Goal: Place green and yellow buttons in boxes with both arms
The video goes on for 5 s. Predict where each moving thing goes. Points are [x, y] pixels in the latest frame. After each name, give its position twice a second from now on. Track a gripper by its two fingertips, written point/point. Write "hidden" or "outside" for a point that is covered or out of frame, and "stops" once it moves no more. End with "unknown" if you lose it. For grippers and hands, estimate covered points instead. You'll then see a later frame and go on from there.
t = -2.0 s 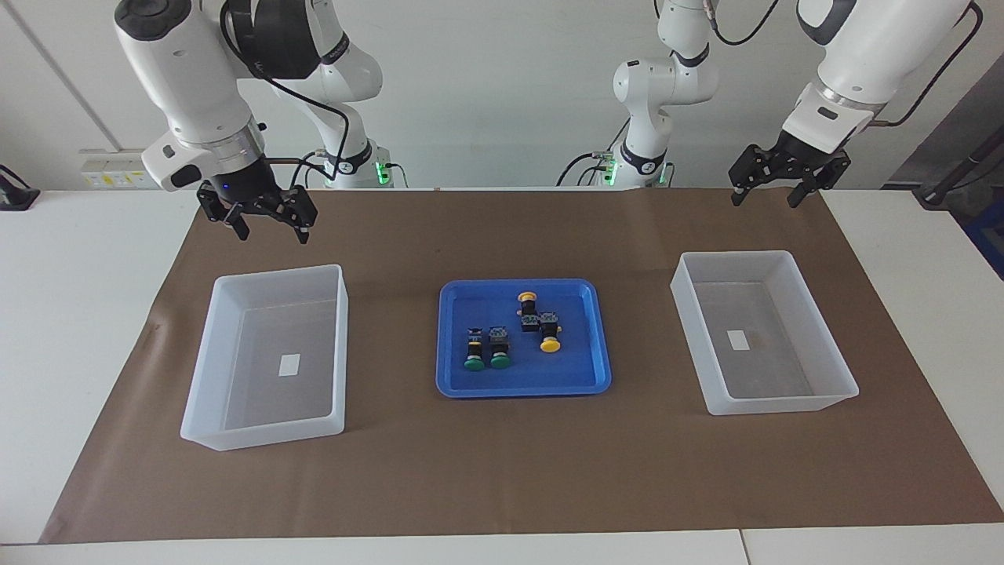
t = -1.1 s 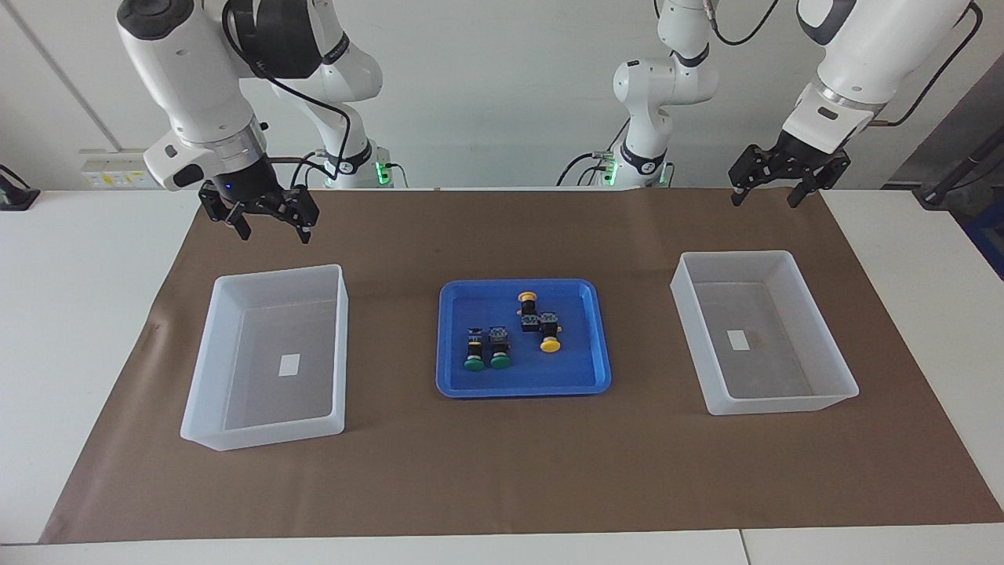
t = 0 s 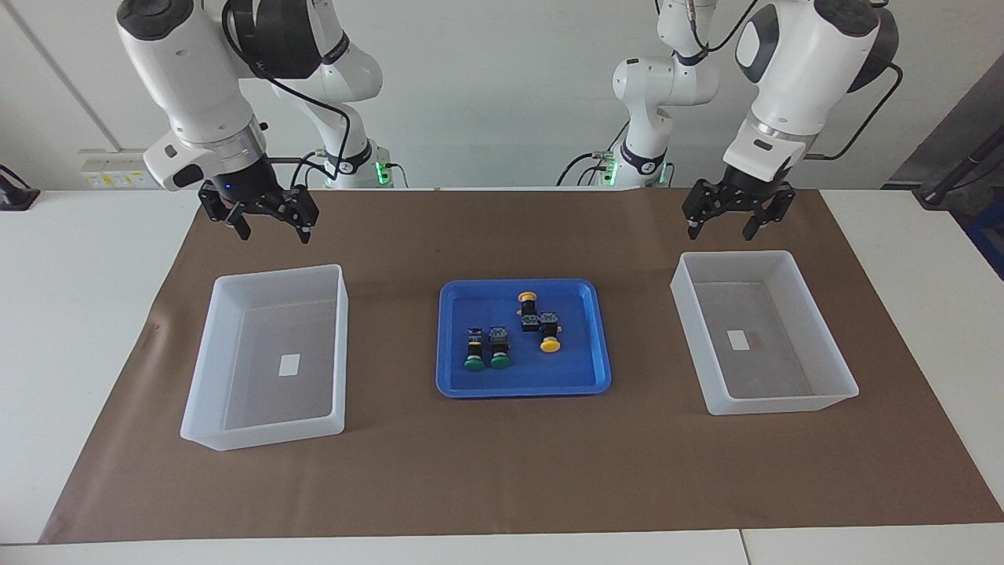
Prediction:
yellow push button: [549, 333] [549, 333] [549, 333] [549, 333] [549, 333] [551, 334] [557, 334] [633, 299] [711, 291] [738, 327] [734, 333]
robot's left gripper: [688, 243]/[739, 243] [596, 305]/[641, 304] [542, 328]/[583, 327] [539, 333]/[579, 332] [540, 335]/[573, 334] [543, 334]/[561, 334] [578, 327]/[597, 325] [662, 287]/[681, 286] [748, 295]/[767, 294] [734, 324]/[751, 323] [725, 328]/[758, 327]
robot's right gripper: [249, 236]/[305, 239] [248, 236]/[304, 239] [249, 236]/[304, 240] [251, 245]/[307, 248] [294, 259]/[350, 258] [361, 313]/[413, 311] [404, 350]/[453, 345] [454, 349]/[499, 343] [465, 350]/[500, 345] [458, 351]/[491, 347] [458, 351]/[485, 350]

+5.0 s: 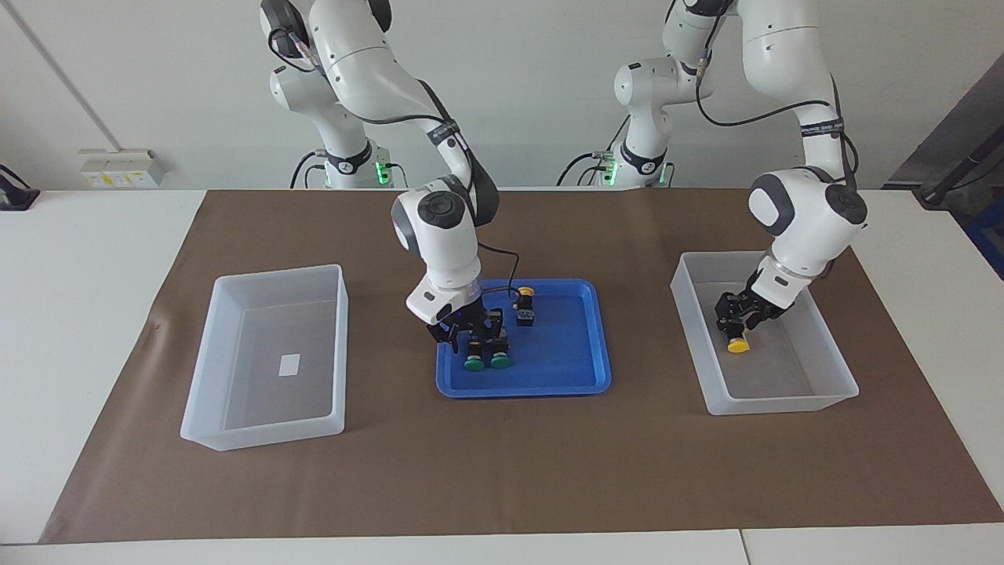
yellow push button: [525, 306] [525, 306] [525, 306] [525, 306] [525, 306] [525, 306] [525, 306] [525, 306] [553, 303] [658, 280] [761, 284]
green push button: [474, 350] [469, 350] [373, 363] [304, 379] [279, 391] [268, 404] stops
robot's left gripper: [725, 328]/[759, 327] [741, 303]/[783, 304] [707, 284]/[752, 286] [589, 291]/[634, 291] [516, 296]/[558, 296] [506, 313]/[547, 313] [499, 310]/[539, 311] [512, 313]/[531, 313] [547, 310]/[567, 308] [663, 284]/[683, 280] [768, 288]/[788, 287]
robot's right gripper: [458, 352]/[484, 350] [457, 352]/[472, 351] [354, 359]/[372, 359] [304, 376]/[322, 375] [263, 396]/[281, 395] [258, 413]/[275, 412] [250, 413]/[289, 410] [250, 392]/[296, 389] [291, 364]/[337, 362] [358, 368]/[398, 367] [434, 357]/[471, 357]

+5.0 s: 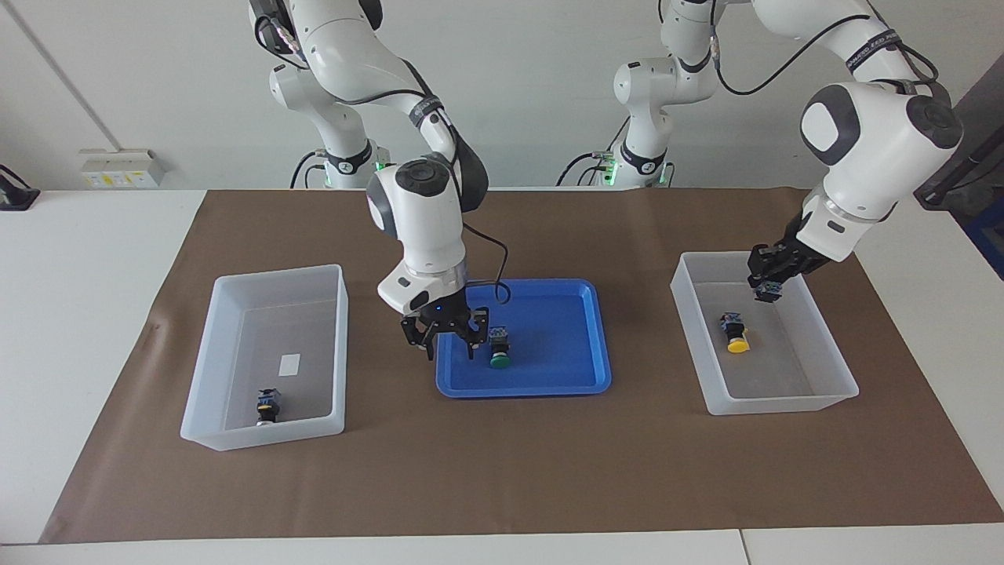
yellow push button: [766, 284] [767, 300] [755, 309] [755, 313] stops
green push button: [499, 347] [499, 347] [499, 347] [479, 349] [432, 353] [328, 359] [277, 373] [277, 396] [285, 405] stops
robot's left gripper: [769, 289]/[789, 288] [753, 310]/[772, 309] [748, 314]/[767, 314] [743, 313]/[776, 314] [756, 289]/[801, 292] [735, 254]/[783, 257] [720, 227]/[770, 229] [740, 198]/[793, 200] stops
robot's right gripper: [437, 357]/[473, 356] [473, 366]/[507, 364] [481, 363]/[514, 361] [487, 356]/[513, 355] [446, 360]/[466, 361] [316, 367]/[339, 366] [260, 391]/[285, 387] [272, 409]/[294, 405] [275, 421]/[302, 416] [257, 415]/[311, 407] [236, 335]/[294, 331]

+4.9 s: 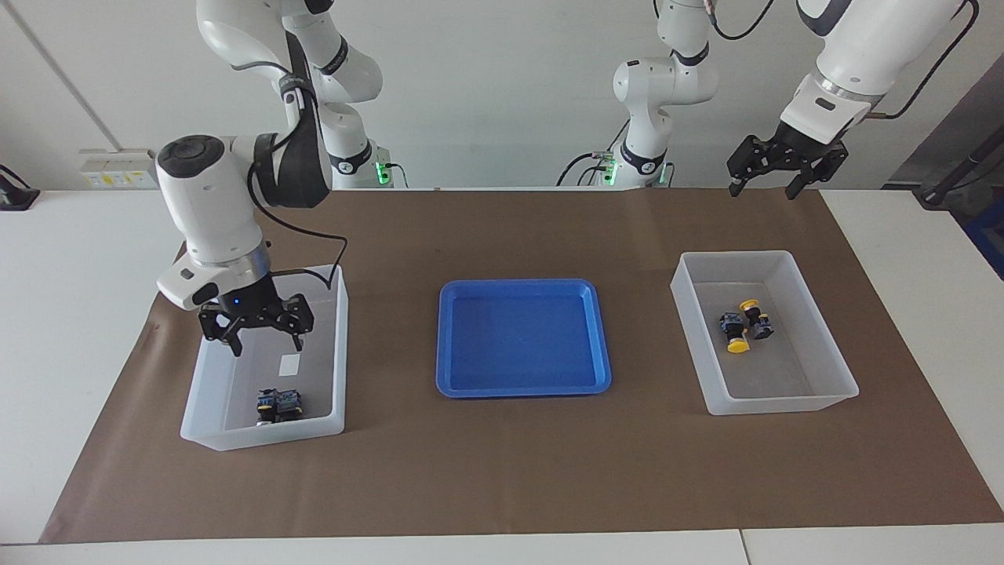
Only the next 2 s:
robot's right gripper: [239, 344]/[296, 340] [226, 268]/[286, 264] [236, 242]/[294, 238] [238, 230]/[296, 228] [246, 230]/[304, 228]

